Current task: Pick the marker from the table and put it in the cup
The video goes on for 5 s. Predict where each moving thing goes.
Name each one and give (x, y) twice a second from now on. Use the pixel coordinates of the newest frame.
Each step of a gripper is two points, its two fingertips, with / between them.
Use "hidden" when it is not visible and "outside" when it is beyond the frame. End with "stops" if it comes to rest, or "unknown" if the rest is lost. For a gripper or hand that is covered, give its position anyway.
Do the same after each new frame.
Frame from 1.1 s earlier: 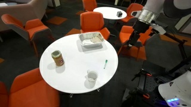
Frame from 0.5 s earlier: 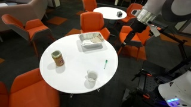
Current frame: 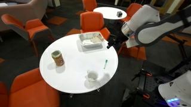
green marker: (106, 64) (106, 64) (106, 64) (106, 64) (106, 64) (106, 64) (106, 64) (106, 64) (106, 64) (104, 64) (100, 62)
gripper: (115, 46)/(108, 48) (112, 47)/(104, 47) (109, 53)/(102, 52) (113, 58)/(105, 56) (108, 59)/(101, 56) (108, 60)/(100, 58) (110, 61)/(102, 59) (110, 62)/(103, 61) (108, 63)/(105, 62) (106, 62)/(105, 62) (100, 60)/(99, 59)

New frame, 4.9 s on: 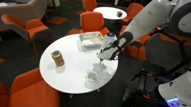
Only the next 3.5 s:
green marker: (101, 62) (97, 62) (95, 69) (93, 71) (92, 73) stops
gripper: (102, 60)/(101, 60) (98, 58)/(97, 58) (95, 64)/(94, 64) (93, 66)/(92, 66) (94, 69)/(90, 70) (96, 63)/(87, 64) (101, 56)/(92, 56) (104, 56)/(96, 57)

